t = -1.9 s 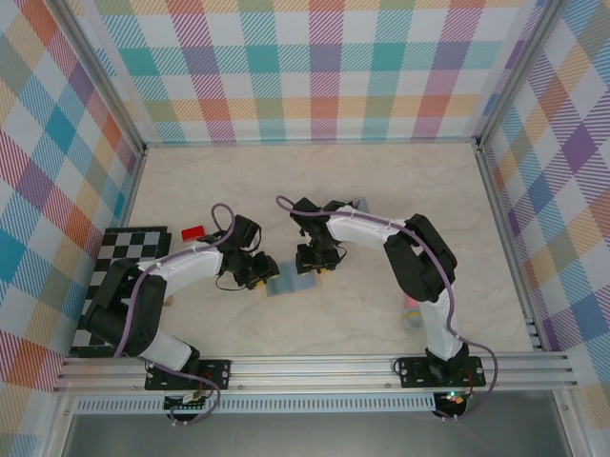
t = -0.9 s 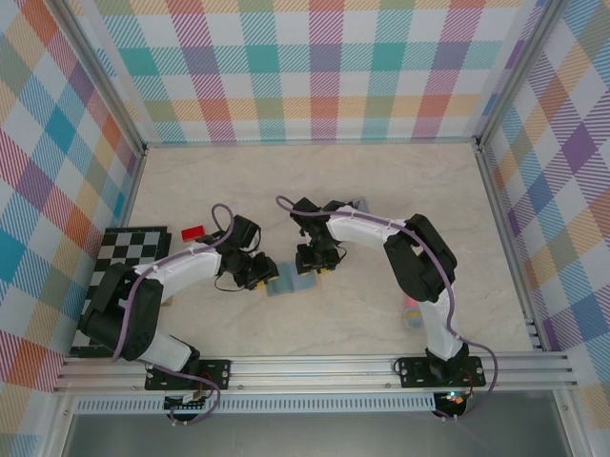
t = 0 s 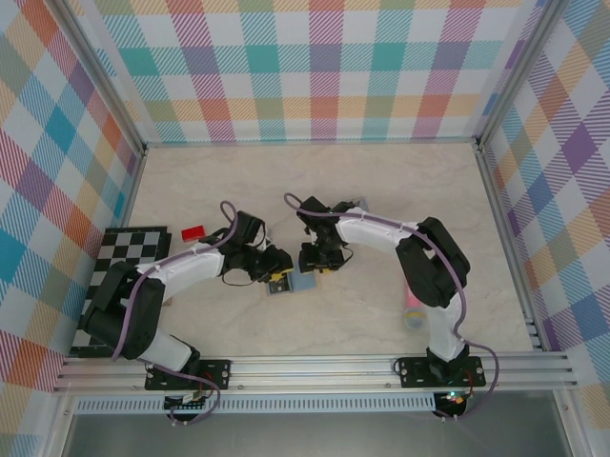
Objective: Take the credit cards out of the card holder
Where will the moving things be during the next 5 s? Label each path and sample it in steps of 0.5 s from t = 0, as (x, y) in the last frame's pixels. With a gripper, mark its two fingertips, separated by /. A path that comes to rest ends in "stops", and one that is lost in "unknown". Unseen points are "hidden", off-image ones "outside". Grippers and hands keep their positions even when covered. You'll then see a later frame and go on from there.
robot's left gripper: (286, 273)/(293, 269) (291, 270)/(305, 260) (280, 275)/(288, 270) (284, 277)/(289, 273) (284, 277)/(291, 272) (289, 276)/(294, 272) (286, 277)/(292, 273) stops
robot's right gripper: (307, 271)/(321, 270) (314, 253)/(328, 253) (305, 262)/(313, 261) (307, 269)/(311, 269) (306, 272)/(312, 271) stops

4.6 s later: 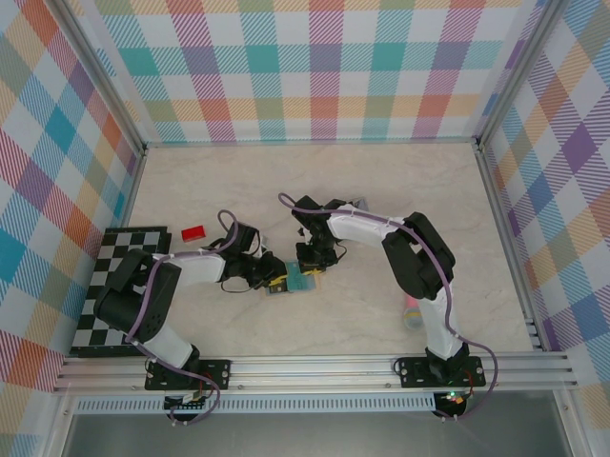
teal credit card: (296, 275) (290, 276) (284, 276) (272, 267) (282, 247) (288, 233) (297, 225) (315, 223) (332, 220) (338, 219) (339, 219)
robot's left gripper: (284, 277)/(287, 274) (286, 275)/(288, 274) (280, 274)/(280, 274) (264, 268)/(264, 268) (272, 247)/(272, 247) (280, 228)/(280, 228) (273, 239)/(278, 233) (245, 266)/(270, 248) (235, 264)/(262, 247) stops
robot's right gripper: (306, 274)/(309, 274) (306, 274)/(309, 274) (306, 274)/(309, 273) (300, 262)/(309, 263) (300, 232)/(317, 241) (294, 225)/(300, 232) (300, 228)/(300, 228) (340, 229)/(340, 229) (345, 207)/(345, 207) (342, 208)/(342, 208) (342, 212)/(342, 212)

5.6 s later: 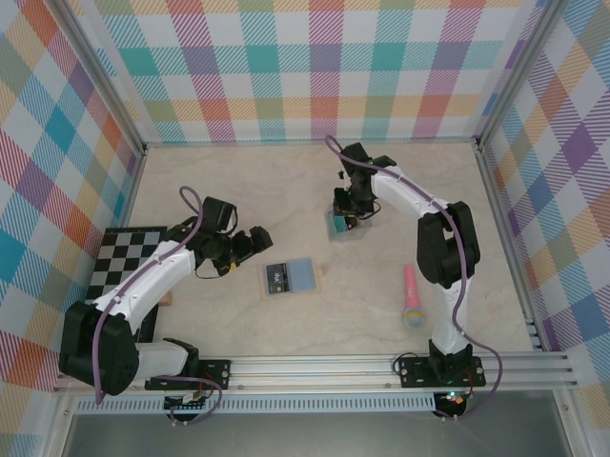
robot's left gripper: (239, 262)/(267, 246) (246, 268)/(271, 252) (259, 276)/(272, 268) (266, 276)/(272, 272) (265, 281)/(270, 278) stops
robot's right gripper: (339, 214)/(346, 214) (334, 218)/(346, 220) (293, 256)/(302, 257) (287, 268)/(292, 269) (286, 272)/(290, 272) (285, 273)/(289, 273) (287, 273)/(292, 274) (283, 276)/(288, 276) stops

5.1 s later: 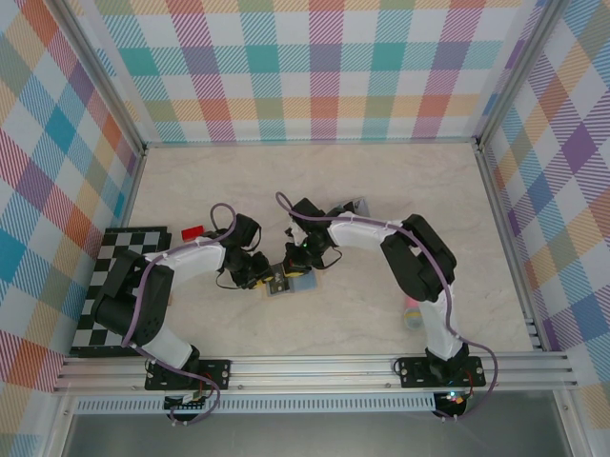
black credit card: (278, 278) (284, 266) (289, 253) (295, 241) (291, 225) (292, 220) (300, 219) (330, 217) (349, 215) stops
robot's left gripper: (264, 282)/(270, 279) (264, 282)/(269, 279) (263, 271)/(273, 265) (273, 247)/(287, 230) (288, 226)/(290, 221) (289, 217)/(289, 217) (274, 238)/(284, 226) (246, 259)/(272, 242) (243, 261)/(270, 245) stops
robot's right gripper: (287, 274)/(287, 274) (294, 270)/(294, 270) (300, 257)/(300, 257) (303, 238)/(303, 238) (300, 223)/(300, 223) (296, 219)/(298, 221) (308, 214)/(308, 214) (354, 205)/(354, 205) (357, 206)/(357, 206) (355, 209)/(357, 209) (353, 207)/(361, 207)

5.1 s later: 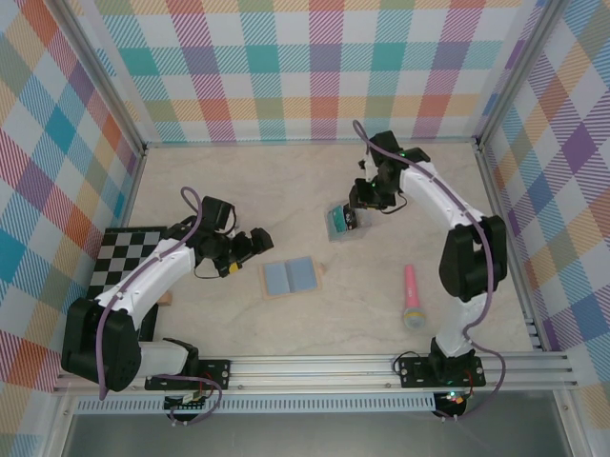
robot's left gripper: (241, 265)/(269, 248) (244, 267)/(269, 251) (256, 277)/(272, 267) (262, 282)/(272, 276) (273, 277)/(273, 277) (283, 272)/(283, 272) (262, 259)/(282, 251) (225, 222)/(260, 214) (185, 239)/(222, 231) (175, 254)/(210, 247) (190, 238)/(224, 236)
robot's right gripper: (353, 206)/(363, 206) (322, 243)/(336, 243) (301, 264)/(314, 263) (301, 268)/(313, 268) (302, 269)/(313, 269) (300, 270)/(311, 270) (294, 242)/(312, 242) (352, 190)/(389, 194) (411, 210)/(448, 219) (412, 238)/(447, 242) (400, 222)/(434, 222)

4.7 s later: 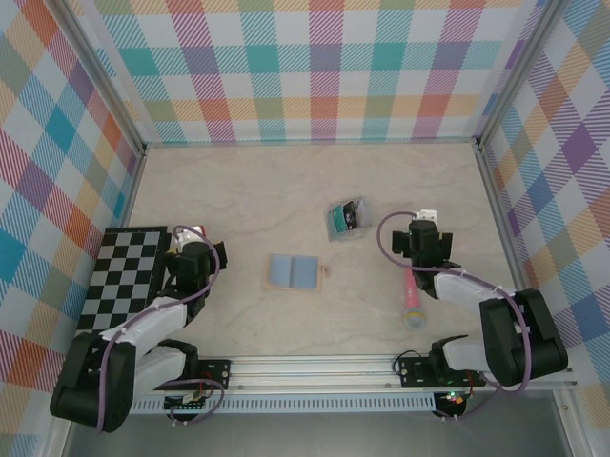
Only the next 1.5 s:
robot's left gripper: (178, 250)/(213, 244) (197, 233)/(230, 232) (199, 232)/(231, 232) (196, 224)/(228, 223)
robot's right gripper: (403, 233)/(438, 235) (399, 221)/(432, 220) stops

